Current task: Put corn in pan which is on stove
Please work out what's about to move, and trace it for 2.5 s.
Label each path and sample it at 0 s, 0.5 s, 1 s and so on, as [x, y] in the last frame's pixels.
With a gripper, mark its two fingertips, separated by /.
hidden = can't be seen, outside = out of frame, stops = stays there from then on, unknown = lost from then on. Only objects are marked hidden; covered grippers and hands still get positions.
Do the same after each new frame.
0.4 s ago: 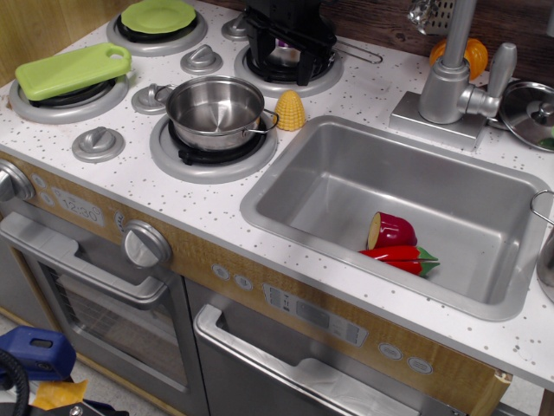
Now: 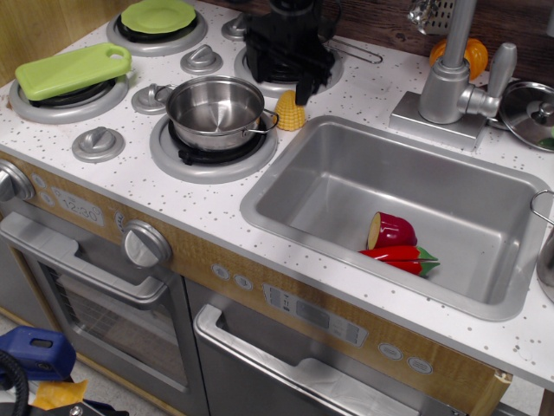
yellow toy corn: [289, 111] [285, 110] [279, 99] [265, 71] [224, 34] [210, 94]
black gripper: [259, 82]/[301, 105] [261, 99]/[300, 121] [260, 98]/[294, 119] [248, 70]/[277, 90] [209, 33]/[238, 55] [190, 42]/[224, 70]

